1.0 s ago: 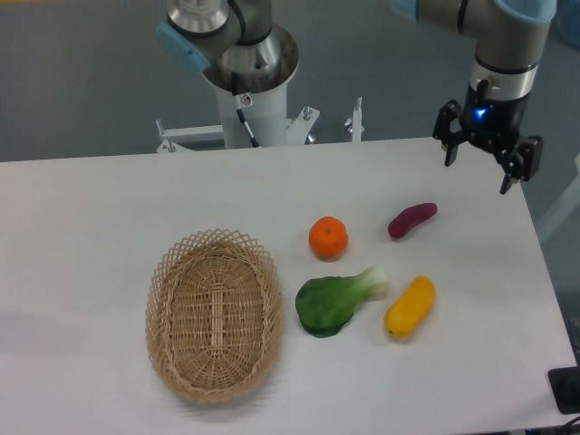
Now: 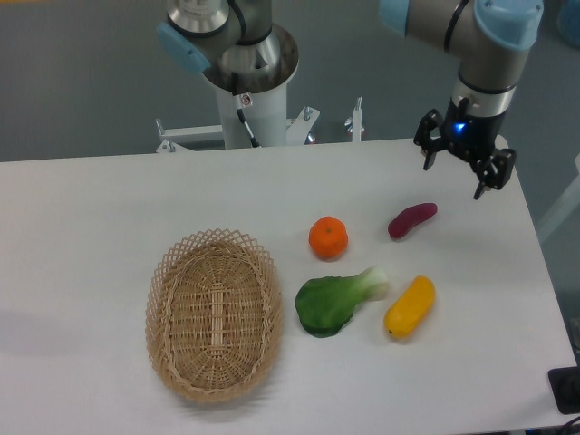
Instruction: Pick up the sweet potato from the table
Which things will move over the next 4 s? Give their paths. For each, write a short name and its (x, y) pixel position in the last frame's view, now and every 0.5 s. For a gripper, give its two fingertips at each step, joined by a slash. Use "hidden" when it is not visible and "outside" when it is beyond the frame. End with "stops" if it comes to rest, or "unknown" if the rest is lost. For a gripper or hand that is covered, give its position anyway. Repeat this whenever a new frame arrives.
purple sweet potato: (412, 219) (412, 219) (412, 219) (412, 219) (412, 219) (417, 220) (425, 221) (411, 242) (400, 258)
gripper: (476, 194)/(430, 167) (457, 203)/(419, 173) (448, 219)/(416, 188) (433, 224)/(403, 193) (430, 228)/(400, 197) (418, 222)/(410, 214) (430, 219)/(425, 214) (429, 234)/(423, 230) (398, 260)/(391, 256)

